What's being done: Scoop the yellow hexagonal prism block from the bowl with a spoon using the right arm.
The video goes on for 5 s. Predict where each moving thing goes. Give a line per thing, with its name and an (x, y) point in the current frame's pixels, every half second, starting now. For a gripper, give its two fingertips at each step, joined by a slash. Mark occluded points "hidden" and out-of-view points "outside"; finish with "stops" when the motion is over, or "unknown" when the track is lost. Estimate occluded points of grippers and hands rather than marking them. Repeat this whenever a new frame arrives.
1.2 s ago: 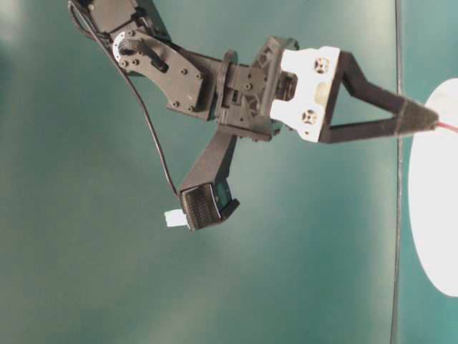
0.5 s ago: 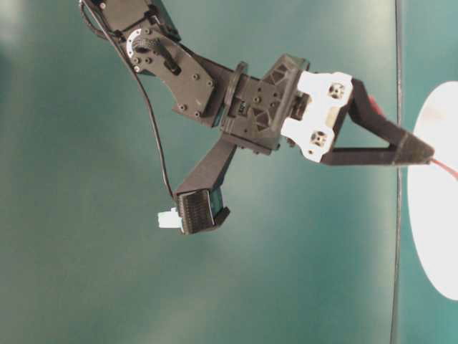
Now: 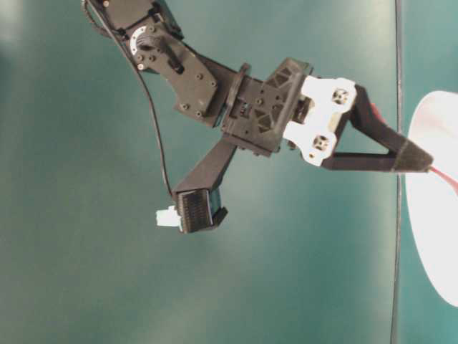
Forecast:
red plastic spoon: (440, 174) (446, 170) (449, 165) (449, 148) (448, 142) (445, 141) (442, 142) (409, 150) (372, 155) (328, 159) (299, 161)
yellow hexagonal block: hidden hidden hidden hidden hidden hidden (456, 205) (420, 210) (377, 213) (332, 218) (303, 220)
robot's right gripper: (426, 174)/(411, 168) (438, 168)/(421, 162) (444, 168)/(426, 162) outside/(440, 157) outside/(439, 146) (449, 131)/(430, 130) (428, 126)/(412, 126) (391, 129)/(379, 129) (347, 130)/(340, 130) (298, 133)/(295, 134) (273, 140)/(273, 140)

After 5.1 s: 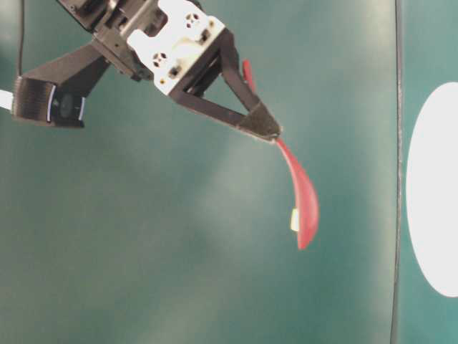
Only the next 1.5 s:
red plastic spoon: (293, 162) (273, 152) (256, 143) (251, 143)
yellow hexagonal block: (297, 220) (277, 210) (260, 202) (255, 201)
robot's right gripper: (268, 139)/(268, 139) (258, 129)/(258, 131) (224, 117)/(226, 120) (223, 117)/(225, 120)

